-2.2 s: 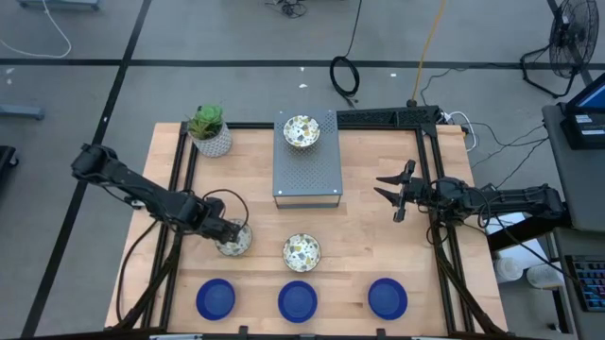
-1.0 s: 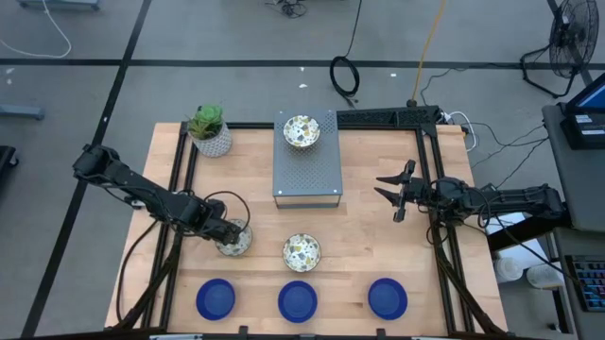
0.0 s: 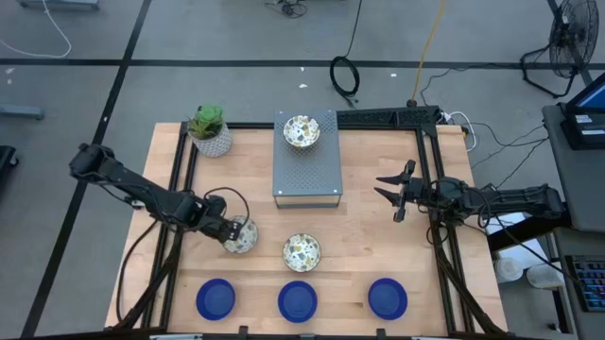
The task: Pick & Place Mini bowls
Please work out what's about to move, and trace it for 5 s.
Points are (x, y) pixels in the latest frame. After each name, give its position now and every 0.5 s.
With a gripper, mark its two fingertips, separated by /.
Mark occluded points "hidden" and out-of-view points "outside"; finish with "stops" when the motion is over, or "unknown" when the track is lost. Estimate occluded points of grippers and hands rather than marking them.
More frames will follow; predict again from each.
terrazzo patterned mini bowl: (239, 234) (242, 226) (251, 226) (263, 217) (275, 209) (282, 180) (283, 142) (288, 125) (295, 114) (297, 113) (297, 120)
robot's left gripper: (223, 229)/(223, 229) (230, 222)/(231, 222) (241, 221)/(241, 221) (252, 223)/(253, 223) (265, 205)/(266, 205) (275, 170)/(275, 170) (272, 135)/(272, 135) (282, 102)/(282, 102) (287, 104)/(287, 104) (283, 115)/(284, 115) (284, 119)/(284, 119)

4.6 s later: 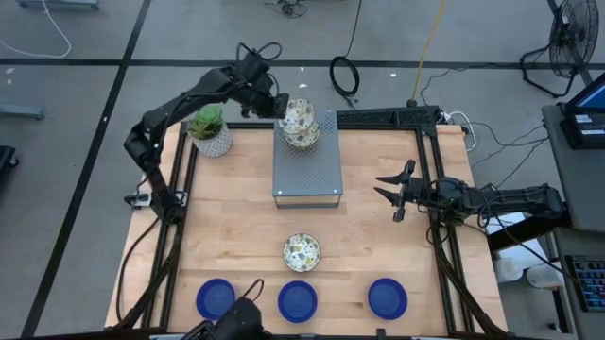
terrazzo patterned mini bowl: (297, 116) (297, 121) (296, 123) (297, 125) (298, 128) stops
robot's left gripper: (283, 117)/(284, 117) (283, 121)/(283, 121) (282, 121)/(282, 121) (284, 123)/(285, 123) (281, 121)/(284, 121) (289, 116)/(291, 116) (290, 94)/(290, 94) (259, 122)/(259, 122) (260, 182)/(261, 184) (250, 203)/(250, 203) (248, 220)/(248, 220)
robot's right gripper: (375, 185)/(377, 178) (375, 185)/(377, 178) (375, 185)/(377, 178) (375, 185)/(377, 178) (375, 185)/(377, 178) (375, 185)/(377, 178) (375, 186)/(377, 178) (374, 198)/(374, 190) (388, 210)/(384, 202) (372, 228)/(369, 219) (333, 240)/(332, 231)

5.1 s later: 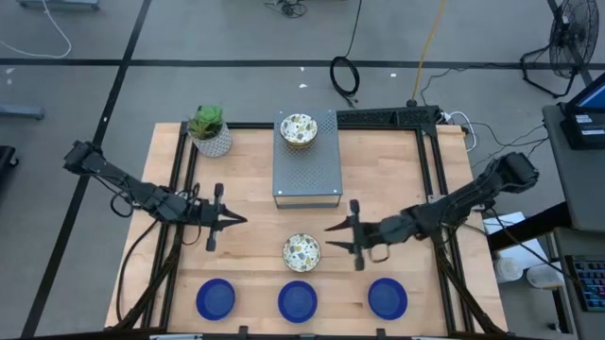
terrazzo patterned mini bowl: (302, 252) (302, 252) (302, 252) (302, 252) (303, 252) (313, 251) (316, 251) (314, 252) (316, 259) (315, 266) (313, 260)
robot's right gripper: (327, 240)/(326, 230) (317, 258)/(318, 243) (316, 251)/(320, 238) (319, 244)/(324, 234) (314, 249)/(319, 239) (319, 247)/(324, 238) (325, 249)/(329, 241) (323, 248)/(326, 241) (324, 246)/(325, 243) (315, 247)/(315, 247) (315, 243)/(316, 243)

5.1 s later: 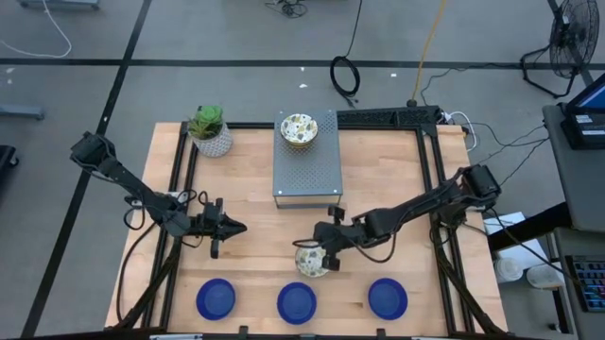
terrazzo patterned mini bowl: (313, 259) (317, 250) (316, 229) (297, 173) (279, 117) (290, 101) (296, 111) (300, 119) (302, 124) stops
robot's right gripper: (314, 240)/(314, 239) (316, 230)/(316, 229) (316, 207)/(316, 207) (303, 141)/(304, 141) (290, 102)/(290, 101) (302, 90)/(302, 90) (308, 100)/(308, 100) (311, 111)/(311, 111) (312, 115)/(313, 115) stops

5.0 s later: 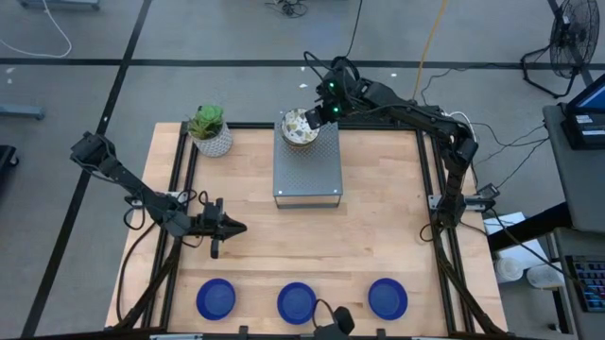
small blue plate: (388, 298) (388, 298) (388, 298) (388, 298) (388, 298) (388, 298) (388, 298) (388, 298) (388, 297) (389, 284) (389, 274)
robot's right gripper: (310, 117)/(311, 117) (308, 119)/(308, 119) (306, 121)/(307, 120) (305, 115)/(311, 112) (311, 138)/(314, 131) (349, 222)/(347, 210) (386, 270)/(386, 258) (392, 274)/(394, 264) (388, 286)/(389, 276) (384, 268)/(386, 259) (387, 261)/(389, 252)

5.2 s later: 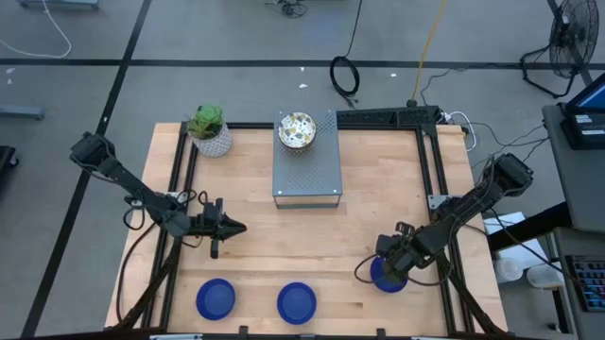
small blue plate: (389, 273) (389, 273) (389, 273) (389, 273) (388, 273) (388, 273) (388, 273) (387, 273) (383, 273) (377, 272) (369, 271)
robot's right gripper: (387, 261)/(389, 252) (387, 261)/(389, 252) (387, 261)/(389, 252) (388, 258)/(388, 255) (388, 257)/(388, 256) (388, 256)/(388, 256) (388, 256)/(388, 256) (388, 256)/(388, 256) (388, 256)/(388, 256) (380, 254)/(381, 254) (366, 254)/(366, 254)

